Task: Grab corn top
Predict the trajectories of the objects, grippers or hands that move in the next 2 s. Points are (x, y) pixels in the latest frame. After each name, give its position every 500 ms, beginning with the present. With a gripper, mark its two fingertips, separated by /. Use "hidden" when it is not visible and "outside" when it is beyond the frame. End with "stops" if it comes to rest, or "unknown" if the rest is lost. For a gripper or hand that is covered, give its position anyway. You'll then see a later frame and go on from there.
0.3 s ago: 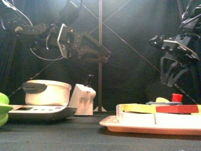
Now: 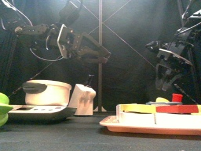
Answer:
yellow toy corn top: (162, 102) (162, 102) (161, 103) (160, 100) (158, 97)
right gripper: (158, 89)/(165, 90) (158, 97)/(167, 98) (158, 102)/(168, 103) (157, 100)/(166, 101) (155, 96)/(164, 96)

